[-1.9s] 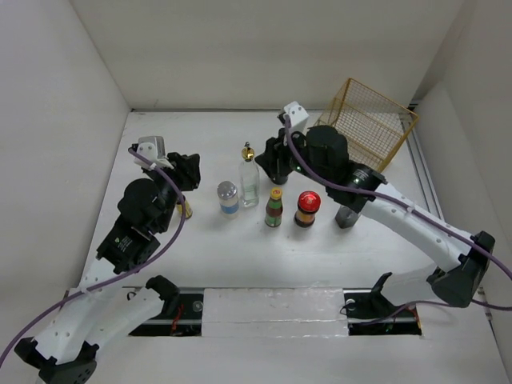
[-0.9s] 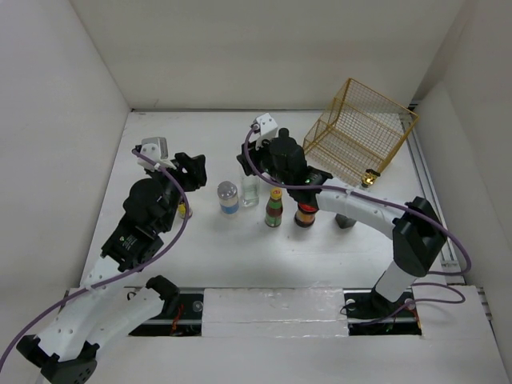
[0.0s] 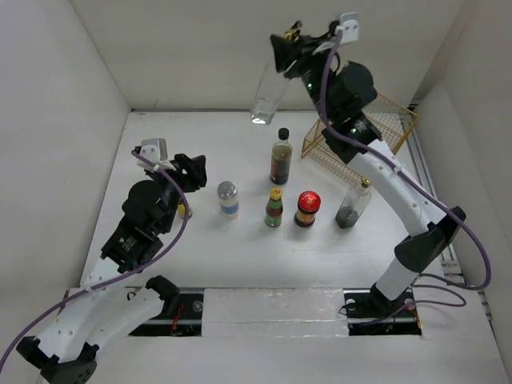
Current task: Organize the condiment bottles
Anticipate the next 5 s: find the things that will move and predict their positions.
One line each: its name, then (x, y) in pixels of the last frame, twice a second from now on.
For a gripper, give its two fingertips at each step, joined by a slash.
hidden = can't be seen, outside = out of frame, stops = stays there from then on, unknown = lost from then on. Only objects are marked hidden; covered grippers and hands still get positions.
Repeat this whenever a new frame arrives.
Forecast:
clear glass bottle with gold spout: (272, 83) (312, 68) (343, 64) (374, 59) (366, 76) (356, 93) (354, 104) stops
robot's left gripper: (185, 157)/(203, 155) (186, 157)/(203, 155) (189, 158)/(207, 157) (193, 159)/(211, 157) stops
robot's right gripper: (273, 34)/(286, 31) outside outside (390, 6)/(402, 10) (380, 21)/(392, 25) (359, 53)/(369, 56) (359, 67)/(370, 70) (363, 45)/(389, 53) (370, 103)/(377, 105) (366, 169)/(395, 178) (347, 180)/(373, 185)

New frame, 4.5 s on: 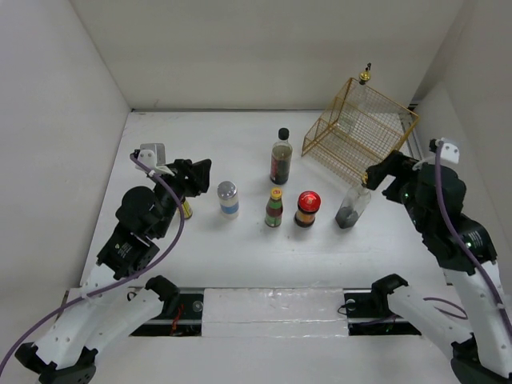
gold-spout glass bottle with dark contents: (354, 203) (354, 203) (354, 203) (351, 167) (350, 119) (378, 88) (391, 79) (390, 90) (388, 100) (377, 109) (370, 114)
robot's right gripper: (369, 166)/(398, 176) (348, 181)/(374, 186) (355, 172)/(368, 176) (350, 176)/(362, 178) (363, 93)/(376, 96) (395, 41)/(408, 45) (408, 40)/(420, 45) (401, 51)/(412, 55) (395, 65)/(406, 67) (375, 85)/(384, 87) (371, 82)/(392, 85)

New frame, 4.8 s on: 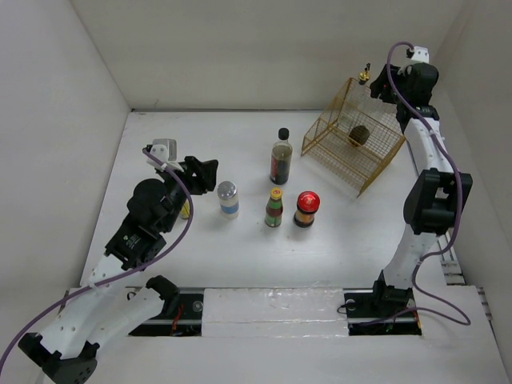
dark sauce bottle with black cap: (281, 158) (281, 158) (281, 158) (280, 157) (296, 131) (328, 102) (347, 97) (351, 99) (343, 119) (343, 125) (345, 126)
robot's right gripper: (372, 84)/(388, 87) (383, 64)/(403, 67) (279, 132)/(297, 120) (275, 137)/(283, 132) (281, 122)/(289, 119) (347, 51)/(358, 51) (352, 61)/(362, 61) (361, 59)/(371, 60) (346, 88)/(356, 89) (344, 94)/(359, 96) (334, 85)/(356, 85)

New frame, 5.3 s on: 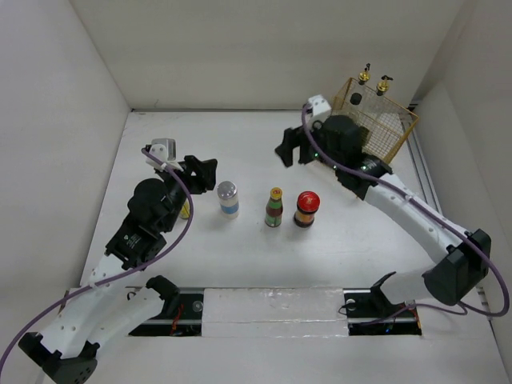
green-label bottle with yellow cap: (274, 208) (274, 208) (282, 194) (326, 146) (374, 122) (368, 130) (359, 141) stops
jar with red lid: (307, 209) (307, 209) (307, 209) (307, 209) (307, 209) (307, 209) (307, 209) (307, 209) (307, 209) (309, 201) (318, 170)
robot's right gripper: (276, 148)/(299, 139) (266, 198)/(283, 186) (272, 193)/(280, 188) (338, 108)/(350, 107) (380, 94)/(392, 96) (374, 100)/(385, 102) (359, 123)/(369, 124) (357, 108)/(382, 114) (295, 166)/(321, 160) (298, 211)/(323, 203) (296, 207)/(315, 201)

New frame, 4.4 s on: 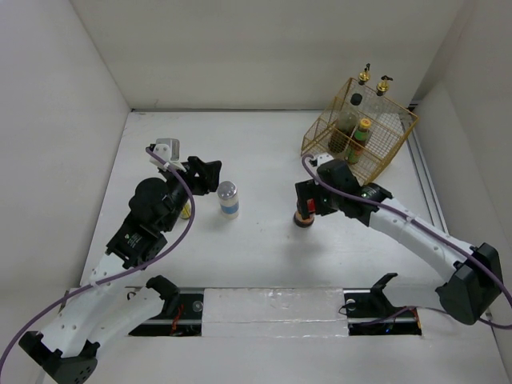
jar with red lid: (307, 209) (316, 178) (325, 147) (331, 132) (328, 134) (325, 137) (324, 140) stops
robot's left gripper: (201, 160)/(219, 161) (201, 160)/(219, 161) (202, 161)/(220, 161) (202, 161)/(220, 161) (201, 160)/(220, 161) (202, 161)/(220, 161) (202, 161)/(220, 161) (202, 161)/(220, 161) (201, 160)/(220, 161) (185, 159)/(204, 157) (185, 159)/(204, 157)
robot's right gripper: (299, 210)/(325, 202) (295, 208)/(315, 202) (313, 146)/(335, 145) (324, 127)/(346, 127) (320, 124)/(340, 123) (316, 128)/(336, 128) (316, 133)/(335, 134) (315, 122)/(341, 124) (295, 132)/(308, 130) (221, 211)/(237, 190) (217, 203)/(234, 185)

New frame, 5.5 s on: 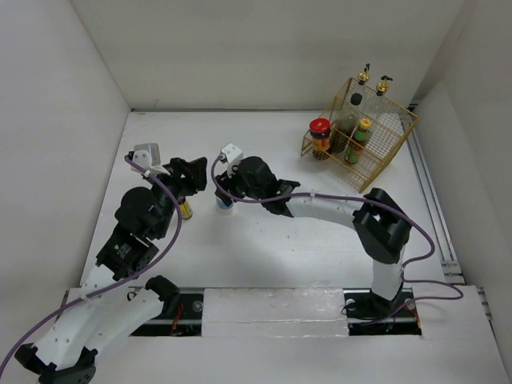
blue-label shaker with silver lid: (226, 195) (320, 130) (337, 138) (340, 142) (342, 148) (341, 153) stops
small yellow bottle: (184, 205) (184, 205) (184, 205) (184, 205) (184, 205) (184, 205) (184, 205) (184, 205) (190, 203) (201, 199) (212, 195)
robot's left gripper: (186, 159)/(205, 157) (191, 160)/(210, 158) (193, 160)/(212, 159) (194, 160)/(213, 159) (196, 160)/(215, 159) (197, 160)/(216, 159) (197, 160)/(216, 159) (196, 160)/(216, 159) (166, 161)/(190, 153) (139, 165)/(159, 153) (146, 164)/(167, 153)
robot's right gripper: (217, 191)/(230, 179) (316, 119)/(336, 117) (339, 127)/(358, 127) (338, 119)/(356, 121) (343, 134)/(362, 137) (338, 137)/(356, 141) (333, 135)/(352, 140) (325, 124)/(345, 127) (211, 192)/(224, 173) (176, 206)/(185, 185) (183, 198)/(187, 192)

